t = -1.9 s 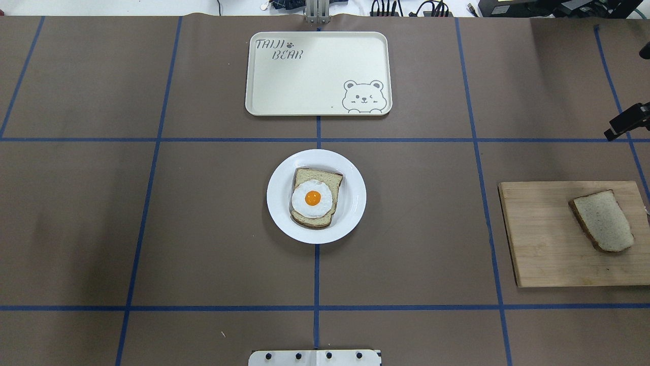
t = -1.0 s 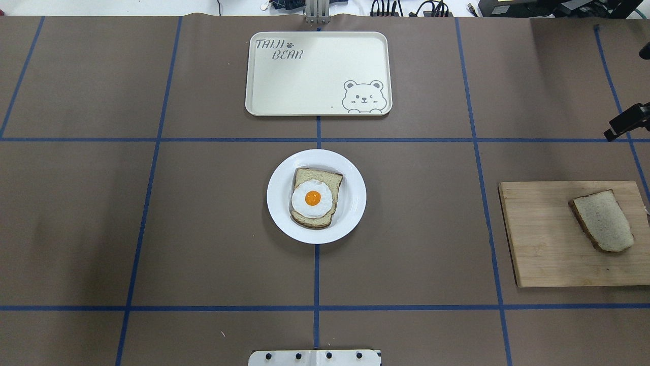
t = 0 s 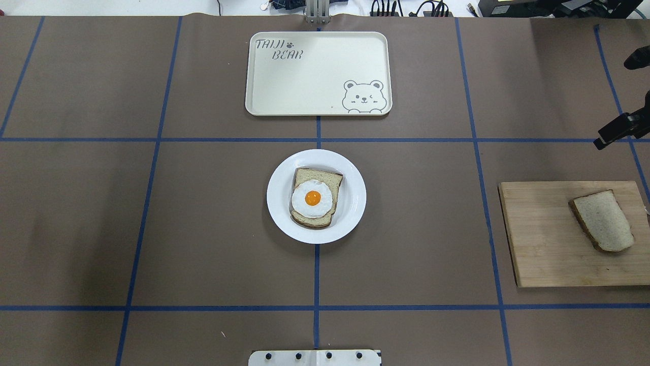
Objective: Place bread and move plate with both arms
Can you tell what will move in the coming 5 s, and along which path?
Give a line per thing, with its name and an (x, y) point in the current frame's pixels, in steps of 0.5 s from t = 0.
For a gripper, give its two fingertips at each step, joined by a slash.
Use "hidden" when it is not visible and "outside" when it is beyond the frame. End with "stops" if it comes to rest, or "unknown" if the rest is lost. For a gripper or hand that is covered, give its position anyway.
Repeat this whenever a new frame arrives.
plain bread slice: (602, 221) (602, 221) (602, 221) (602, 221) (602, 221) (602, 221) (600, 221) (596, 221) (590, 222) (580, 217) (566, 205)
robot's right gripper: (604, 149)/(640, 138) (620, 169)/outside (639, 191)/outside (634, 195)/outside (617, 202)/(646, 201) (613, 211)/(633, 210) (620, 213)/(625, 212) (619, 212)/(622, 212) (616, 212)/(616, 212) (611, 208)/(611, 208) (591, 188)/(592, 188)

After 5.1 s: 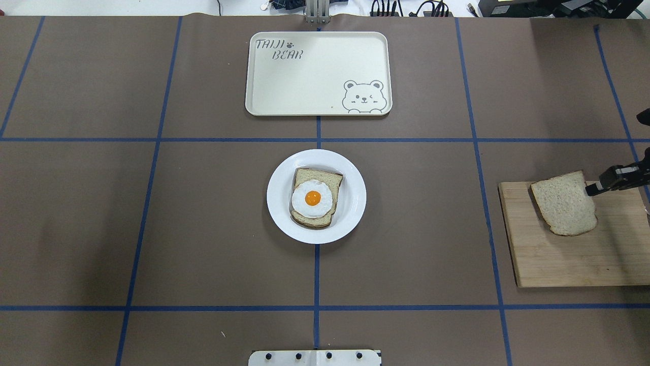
plain bread slice: (564, 203) (523, 169) (449, 152) (332, 183) (299, 201) (303, 202) (308, 200) (313, 197) (317, 197) stops
robot's left gripper: outside outside outside outside outside outside outside outside outside outside/(18, 136) (135, 164)/(171, 154)
robot's right gripper: (585, 181)/(586, 181) (537, 142)/(537, 142) (426, 137)/(427, 138) (328, 170)/(329, 171) (320, 191)/(321, 191) (325, 191)/(326, 192) (331, 187)/(332, 187) (336, 184)/(337, 185) (330, 179)/(354, 189) (381, 154)/(411, 167) (513, 134)/(542, 144)

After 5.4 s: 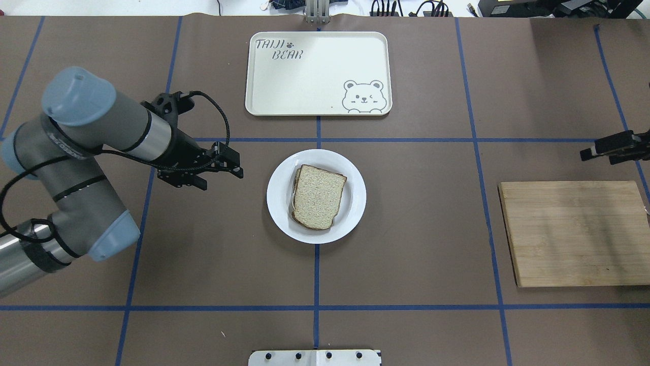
plain bread slice: (319, 197) (319, 197) (319, 197) (319, 197) (319, 197) (319, 197) (325, 193) (330, 190) (336, 179) (339, 145) (333, 108)
white round plate: (316, 196) (316, 196) (316, 196) (316, 196) (316, 196) (317, 196) (321, 193) (325, 189) (330, 179) (332, 145) (327, 109)
bread slice with fried egg: (316, 198) (316, 198) (316, 198) (316, 198) (316, 198) (316, 198) (320, 195) (323, 192) (328, 182) (330, 149) (325, 114)
robot's left gripper: (206, 185)/(239, 174) (229, 192)/(257, 177) (240, 198)/(266, 184) (262, 202)/(281, 192) (268, 206)/(282, 198) (270, 210)/(284, 203) (277, 212)/(287, 207) (287, 208)/(290, 206) (294, 193)/(295, 192) (298, 160)/(299, 159) (293, 117)/(293, 116)
robot's right gripper: (586, 154)/(615, 157) (640, 161)/outside outside stops

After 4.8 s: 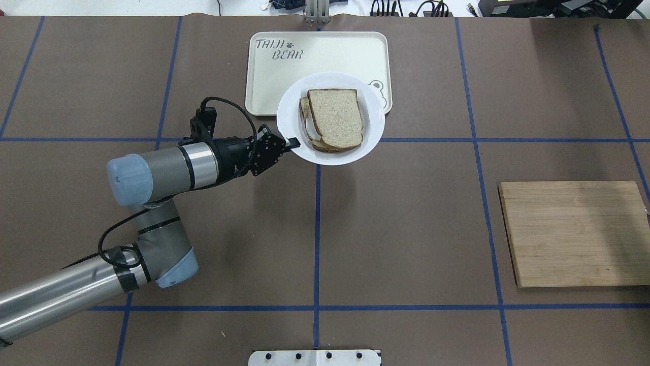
plain bread slice: (336, 118) (327, 91) (318, 65) stops
white round plate: (330, 118) (321, 93) (313, 69) stops
bread slice with fried egg: (328, 123) (319, 98) (310, 75) (312, 76) stops
robot's left gripper: (297, 130)/(297, 128) (292, 104)/(293, 102) (303, 100)/(303, 99) (307, 100)/(307, 99) (307, 104)/(311, 85) (267, 112)/(274, 80) (167, 100)/(185, 74) (20, 87)/(58, 85) outside outside outside

